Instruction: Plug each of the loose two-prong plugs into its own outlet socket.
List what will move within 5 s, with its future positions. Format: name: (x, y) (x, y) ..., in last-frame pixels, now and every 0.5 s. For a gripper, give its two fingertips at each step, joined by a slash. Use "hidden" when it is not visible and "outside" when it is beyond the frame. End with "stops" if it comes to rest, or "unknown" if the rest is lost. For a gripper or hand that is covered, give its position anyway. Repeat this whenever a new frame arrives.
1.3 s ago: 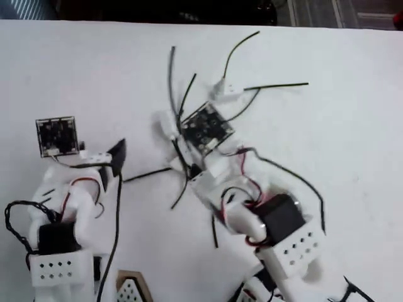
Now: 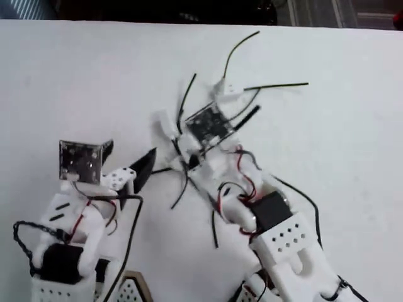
white outlet socket with black cord: (166, 124) (164, 123) (163, 122) (162, 121) hidden hidden hidden hidden (141, 201) stops
white plug with black cord: (196, 146) (213, 142) (229, 137) (242, 134) (242, 134) (242, 134) (242, 134) (242, 135) (242, 136) (242, 136) hidden
left gripper: (113, 140)/(156, 148) (128, 133)/(163, 140) (144, 126)/(169, 133) (154, 120)/(172, 126) (146, 116)/(160, 121) (137, 137)/(147, 142) (153, 192)/(162, 201) (145, 191)/(159, 204) (131, 179)/(148, 192) (113, 162)/(131, 176) (101, 179)/(120, 186)
right gripper: (190, 155)/(200, 148) (204, 146)/(216, 141) (217, 137)/(231, 135) (228, 130)/(243, 130) (228, 130)/(243, 130) (228, 130)/(243, 130) (228, 130)/(243, 130) (227, 131)/(243, 130) (227, 132)/(242, 131) (227, 132)/(242, 131) (189, 174)/(200, 165)

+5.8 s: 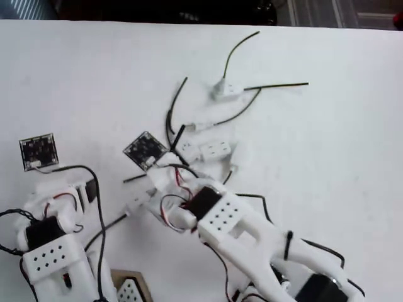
white outlet socket with black cord: (141, 201) (141, 201) (141, 201) (141, 201) (142, 202) (142, 204) (144, 202) (183, 169) (231, 127) (271, 95) (277, 103)
right gripper: (148, 203)/(156, 193) (140, 201)/(149, 191) (139, 202)/(147, 192) (140, 200)/(149, 190) (142, 202)/(151, 191) (143, 203)/(152, 193) (145, 202)/(154, 192) (186, 170)/(196, 163) (237, 132)/(248, 127) (270, 102)/(283, 99) (235, 108)/(249, 104)

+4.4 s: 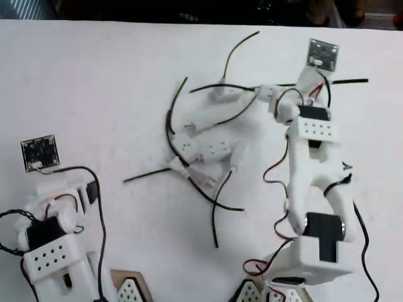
white outlet socket with black cord: (269, 94) (276, 101) (283, 109) (284, 110) stops
right gripper: (277, 101)/(290, 98) (242, 107)/(256, 103) (207, 113)/(222, 108) (195, 119)/(212, 113) (189, 125)/(207, 118) (186, 128)/(205, 120) (186, 127)/(206, 118) (188, 127)/(207, 120) (190, 129)/(206, 122) (192, 129)/(205, 122) (190, 124)/(203, 119)

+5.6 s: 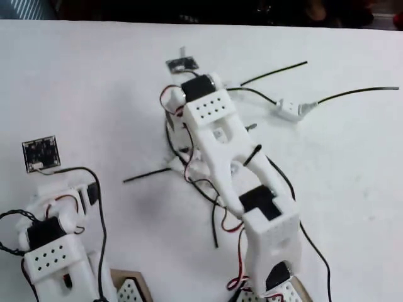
white socket with inserted plug: (224, 89) (202, 96) stops
white plug with black cord: hidden hidden hidden hidden hidden hidden (207, 171) (185, 169) (171, 169) (167, 170) (196, 146)
left gripper: (82, 184)/(98, 186) (82, 184)/(98, 186) (82, 184)/(98, 186) (82, 184)/(98, 186) (82, 184)/(98, 186) (82, 184)/(98, 186) (82, 184)/(98, 186) (85, 161)/(116, 163) (106, 149)/(144, 155) (131, 148)/(165, 161) (121, 151)/(157, 156)
right gripper: (178, 135)/(191, 129) (189, 167)/(201, 160) (195, 186)/(207, 178) (196, 192)/(209, 184) (195, 189)/(208, 182) (194, 188)/(207, 180) (202, 182)/(212, 173) (180, 178)/(190, 169) (164, 177)/(174, 168) (160, 177)/(170, 167) (189, 154)/(200, 147)

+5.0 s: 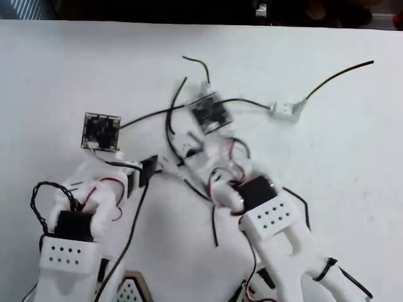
white plug with black cord: (196, 146) (251, 125) (259, 121) (264, 120) stops
white outlet socket with black cord: (186, 148) (186, 148) (186, 148) (182, 146) (173, 143) (156, 142) hidden hidden hidden hidden hidden
white plug with black cord: (172, 169) (172, 169) (172, 169) (171, 170) (171, 179) (174, 192) stops
white plug with black cord: (201, 177) (201, 177) (201, 177) (196, 179) (184, 185) (178, 190) stops
left gripper: (121, 151)/(157, 156) (139, 151)/(173, 164) (161, 140)/(194, 156) (173, 135)/(200, 149) (167, 138)/(184, 147) (150, 141)/(166, 150) (136, 160)/(150, 169) (145, 175)/(159, 187) (146, 190)/(161, 211) (150, 192)/(172, 225) (142, 186)/(164, 220)
right gripper: (189, 154)/(200, 147) (239, 120)/(254, 123) (247, 117)/(262, 120) (252, 115)/(266, 119) stops

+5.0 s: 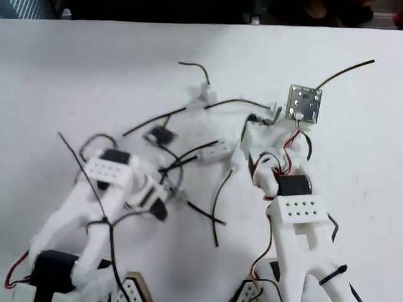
white plug with black cord: (264, 120) (264, 120) (264, 120) (264, 120) (264, 120) (264, 120) (264, 120) (251, 124) (200, 154) (163, 184) (156, 193)
white outlet socket with black cord: hidden hidden (131, 191) (134, 190) (137, 189) (140, 189) (151, 190) (156, 190) (156, 190) hidden hidden
white plug with black cord: (174, 192) (174, 192) (167, 185) (162, 181) (162, 181) (163, 179) (167, 173) (169, 171) (169, 171) hidden hidden
white plug with black cord: (178, 190) (178, 190) (179, 189) (181, 188) (181, 188) (182, 188) (188, 188) (190, 188) hidden hidden hidden
left gripper: (142, 186)/(164, 220) (151, 192)/(175, 228) (137, 184)/(160, 217) (127, 176)/(147, 205) (129, 175)/(145, 203) (135, 182)/(146, 203) (147, 181)/(163, 205) (133, 171)/(152, 186) (108, 169)/(125, 174) (96, 172)/(112, 175) (94, 172)/(110, 174)
right gripper: (251, 116)/(266, 120) (251, 116)/(266, 120) (251, 116)/(266, 120) (251, 116)/(266, 120) (251, 116)/(266, 120) (251, 116)/(266, 120) (251, 116)/(266, 120) (238, 121)/(253, 124) (190, 156)/(202, 151) (154, 189)/(163, 180) (144, 199)/(153, 189)

